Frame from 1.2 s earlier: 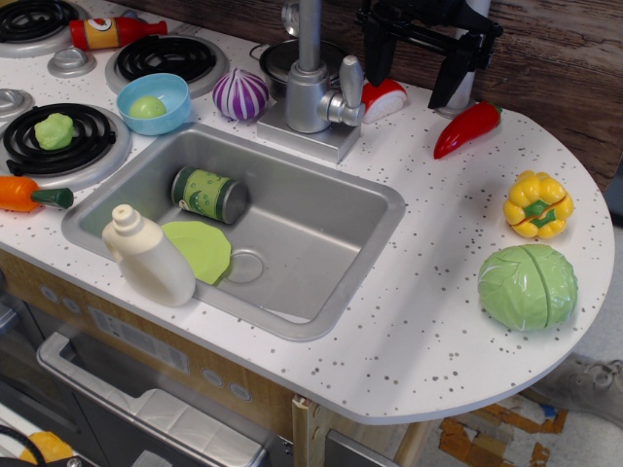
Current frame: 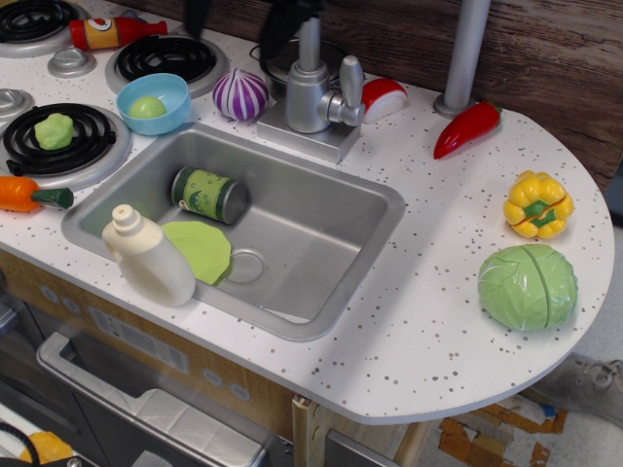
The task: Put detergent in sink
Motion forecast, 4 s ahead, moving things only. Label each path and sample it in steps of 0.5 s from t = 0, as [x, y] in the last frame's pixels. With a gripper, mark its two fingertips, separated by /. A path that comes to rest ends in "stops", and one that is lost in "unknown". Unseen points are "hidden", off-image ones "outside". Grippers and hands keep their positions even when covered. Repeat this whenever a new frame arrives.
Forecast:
cream detergent bottle: [151, 260] [151, 260] [151, 260] [151, 260] [151, 260] [150, 260] [156, 230] [193, 206] [226, 197]
black gripper: [194, 38]/[266, 58] [149, 108]/[219, 112] [122, 163]/[184, 162] [119, 193]/[166, 204] [117, 224]/[148, 246] [114, 251]/[128, 281] [123, 223]/[132, 253] [164, 195]/[169, 222] [200, 182]/[202, 205]

